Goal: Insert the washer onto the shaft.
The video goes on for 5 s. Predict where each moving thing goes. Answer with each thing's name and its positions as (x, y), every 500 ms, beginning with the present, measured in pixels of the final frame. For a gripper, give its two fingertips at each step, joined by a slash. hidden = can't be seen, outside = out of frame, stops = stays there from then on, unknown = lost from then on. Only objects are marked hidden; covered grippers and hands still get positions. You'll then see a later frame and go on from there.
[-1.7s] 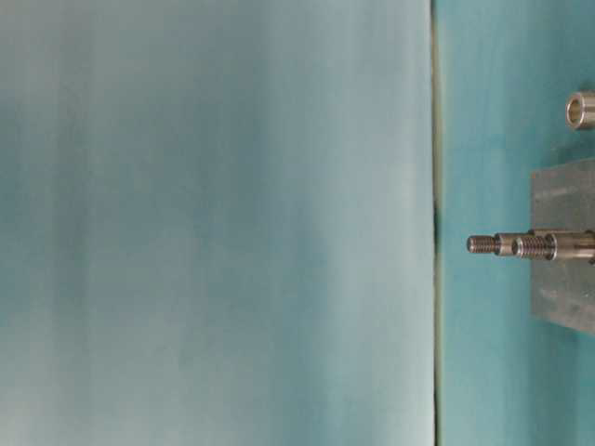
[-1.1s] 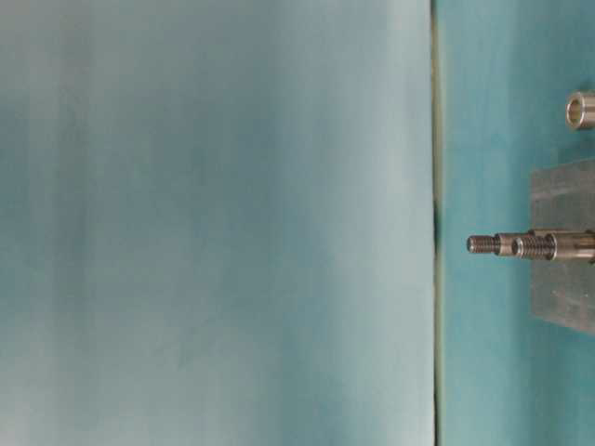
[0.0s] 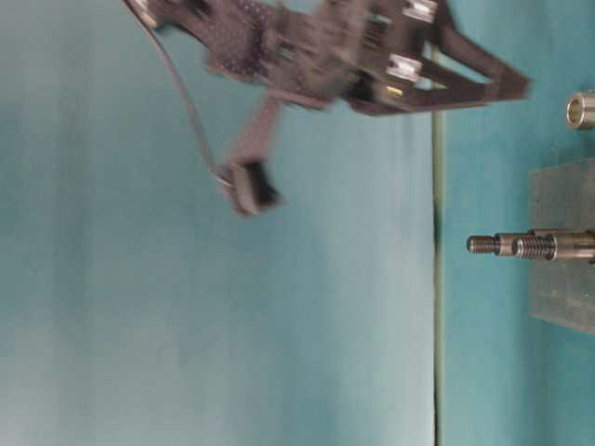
small metal sleeve washer: (582, 111) (582, 111) (582, 111) hidden hidden (564, 102) (463, 157) (448, 232) (471, 240) (499, 243) (523, 244)
black robot gripper: (528, 87)/(497, 87) (558, 99)/(532, 98) (589, 110)/(567, 109) (593, 112)/(581, 111) (593, 108)/(588, 107) (573, 106)/(564, 104) (476, 164)/(467, 162) (462, 241)/(454, 238) (486, 248)/(478, 245) (506, 247)/(493, 244) (516, 226)/(498, 225)

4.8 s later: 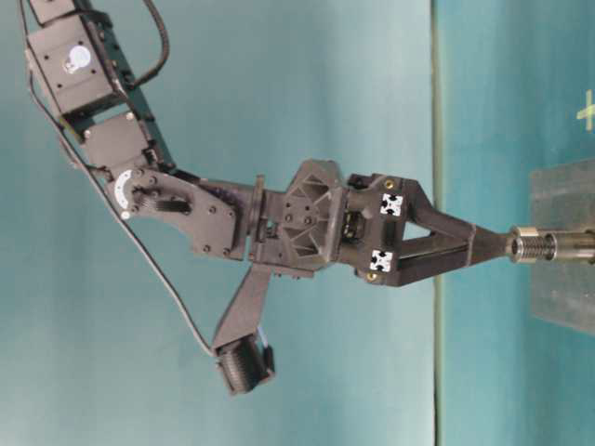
large metal sleeve washer: hidden hidden hidden hidden hidden hidden hidden (533, 143) (503, 191) (504, 240) (537, 246)
black robot gripper: (516, 244)/(498, 242) (516, 200)/(497, 199) (515, 155)/(495, 156) (553, 104)/(536, 107) (588, 76)/(585, 80) (593, 80)/(593, 80) (593, 79)/(593, 79) (563, 115)/(555, 116) (519, 181)/(509, 182) (524, 233)/(513, 233) (554, 243)/(541, 242)

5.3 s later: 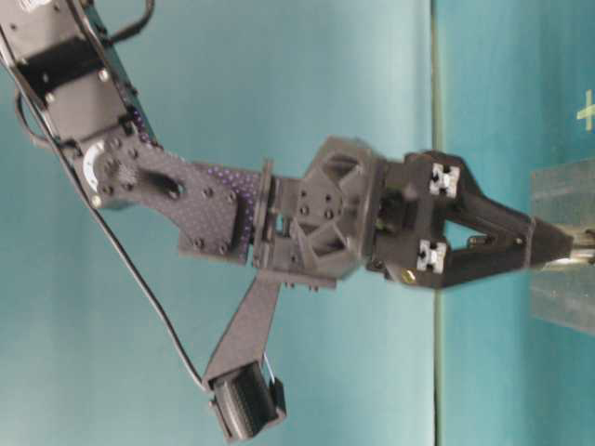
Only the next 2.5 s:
large metal sleeve washer: (557, 248) (578, 247) stops
black robot gripper: (571, 245)/(558, 244) (589, 249)/(564, 247) (537, 225)/(511, 224) (472, 194)/(451, 195) (419, 177)/(402, 179) (388, 168)/(374, 171)

